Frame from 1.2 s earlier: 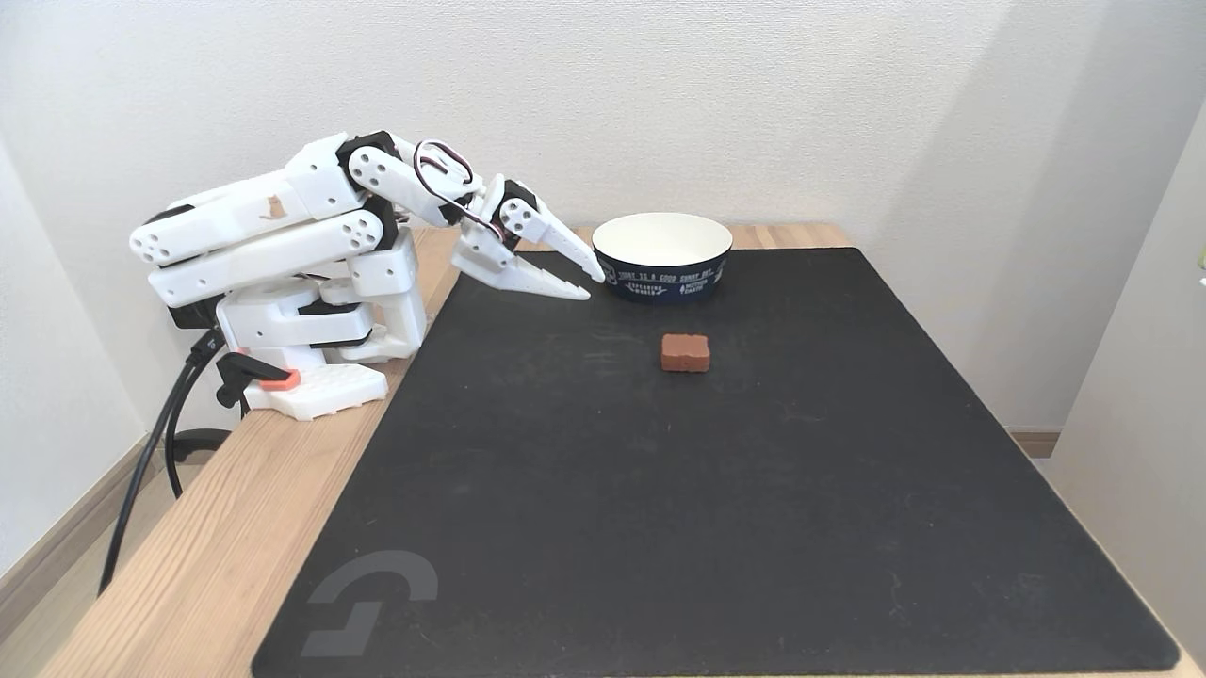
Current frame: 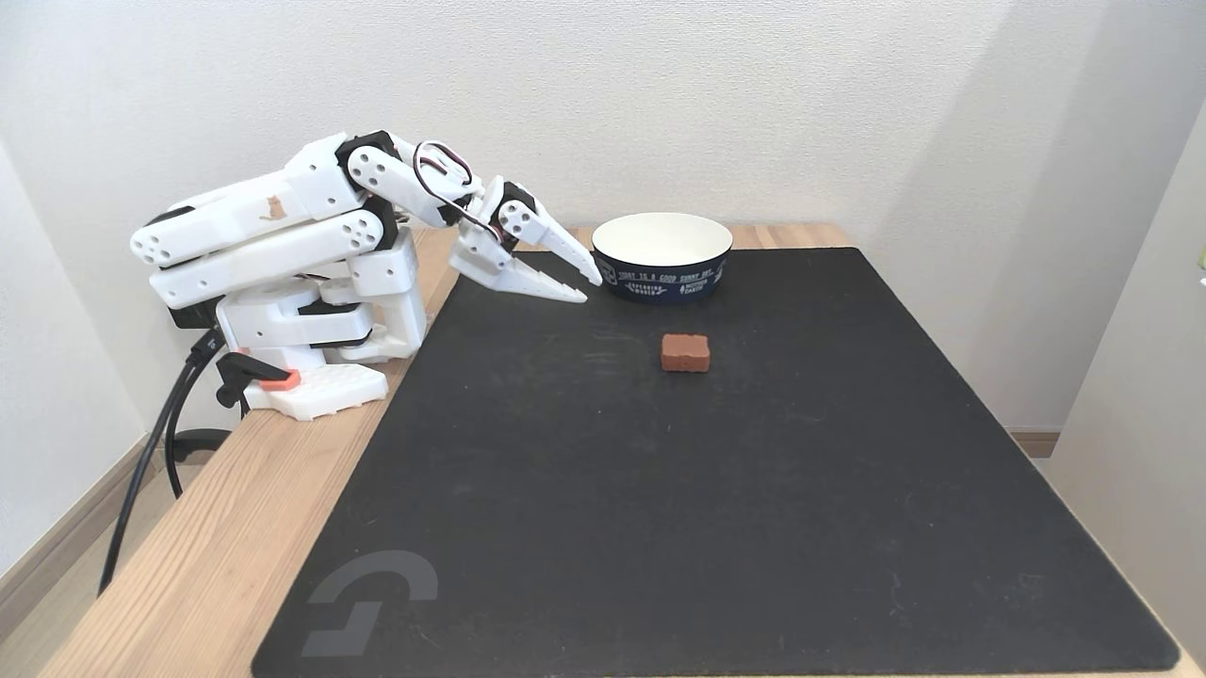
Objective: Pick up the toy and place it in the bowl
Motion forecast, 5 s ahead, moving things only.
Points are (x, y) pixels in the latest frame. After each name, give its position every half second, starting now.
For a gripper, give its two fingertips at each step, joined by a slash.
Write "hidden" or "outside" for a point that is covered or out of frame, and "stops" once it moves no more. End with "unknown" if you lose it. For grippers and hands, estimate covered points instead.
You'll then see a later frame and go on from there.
brown toy block: (686, 352) (686, 352) (686, 352) (686, 352) (686, 352) (689, 352) (693, 350) (691, 307) (684, 207) (677, 229) (669, 251)
white robot gripper: (586, 299)/(601, 283) (586, 301)/(631, 217) (601, 321)/(683, 265) (621, 336)/(724, 318) (634, 345)/(737, 346) (647, 356)/(734, 361) (666, 361)/(727, 368) (667, 321)/(720, 320) (661, 228)/(706, 210) (639, 259)/(676, 243) (618, 289)/(645, 275)

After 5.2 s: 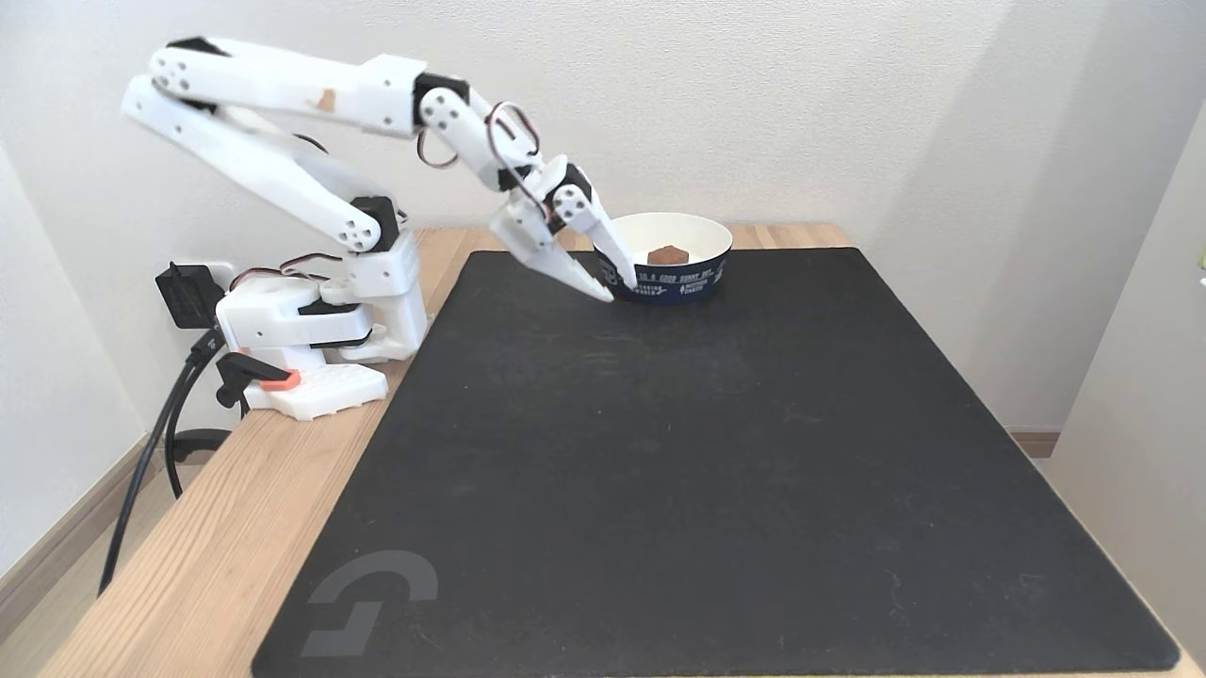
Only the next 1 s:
white robot gripper: (610, 299)/(635, 286) (597, 290)/(614, 273) (586, 309)/(603, 292)

